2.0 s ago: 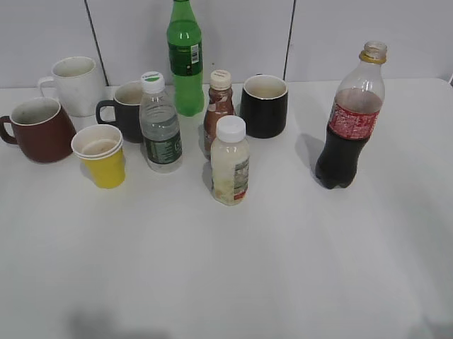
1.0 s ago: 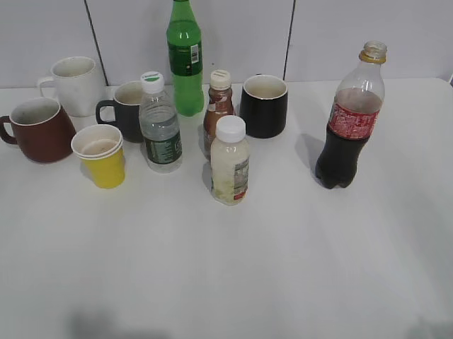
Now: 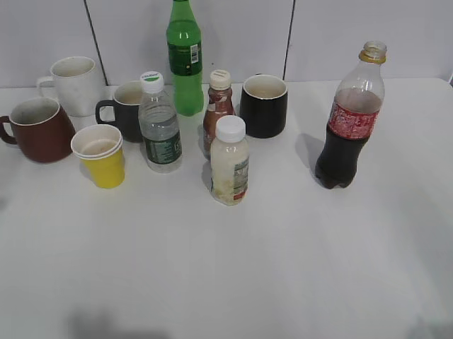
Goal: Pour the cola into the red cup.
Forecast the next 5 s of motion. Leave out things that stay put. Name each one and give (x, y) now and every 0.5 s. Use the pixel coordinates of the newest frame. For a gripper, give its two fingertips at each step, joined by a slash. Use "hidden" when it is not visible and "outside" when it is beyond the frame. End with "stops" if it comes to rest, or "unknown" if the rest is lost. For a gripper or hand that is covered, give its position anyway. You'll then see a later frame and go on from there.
dark red mug: (40, 130) (40, 130) (40, 130) (40, 130) (39, 130) (36, 130) (23, 97) (25, 54) (20, 44) (20, 46) (20, 48)
robot's left gripper: outside outside outside outside/(9, 128) (4, 118)/(17, 120) (16, 119)/(18, 119) outside outside outside outside outside
robot's right gripper: outside outside outside outside outside outside outside outside (364, 152)/(406, 145) (331, 147)/(372, 141) (323, 129)/(349, 123)

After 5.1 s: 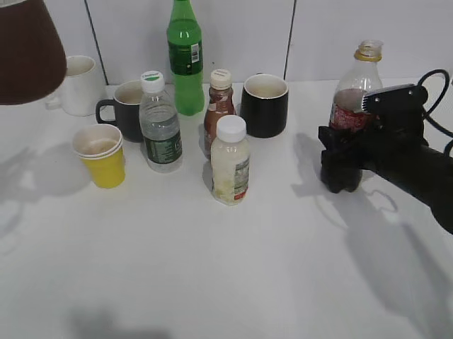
dark red mug: (20, 48) (120, 130) (196, 183) (221, 173) (222, 173) (191, 106) (78, 60) (13, 68) (24, 130) (29, 136) (35, 140)
cola bottle with red label: (352, 120) (334, 96) (321, 78) (317, 71) (317, 65) (320, 67) (343, 50) (365, 64) (362, 69) stops
robot's left gripper: outside (89, 99)/(92, 101) (173, 142)/(176, 145) (192, 133)/(195, 135) (192, 132)/(195, 135) (160, 67)/(163, 69) (44, 29)/(47, 31) outside outside outside/(2, 127) outside/(6, 141)
robot's right gripper: (322, 131)/(349, 124) (314, 105)/(340, 77) (305, 94)/(318, 55) (310, 73)/(315, 32) (310, 66)/(316, 25) (287, 77)/(305, 37) (306, 61)/(340, 41) (334, 80)/(365, 68) (327, 84)/(357, 73) stops

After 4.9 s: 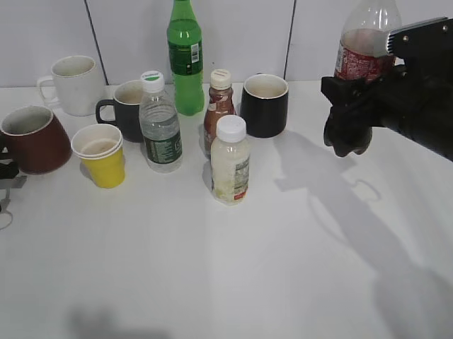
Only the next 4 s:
cola bottle with red label: (361, 69) (361, 69) (358, 78) (347, 117) stops
robot's left gripper: outside/(4, 140) outside/(12, 146) outside/(3, 151) outside outside outside outside stops
robot's right gripper: (326, 82)/(357, 72) (326, 82)/(357, 72) (326, 84)/(356, 75) (317, 129)/(344, 123) (315, 115)/(356, 106) (401, 26)/outside outside outside outside

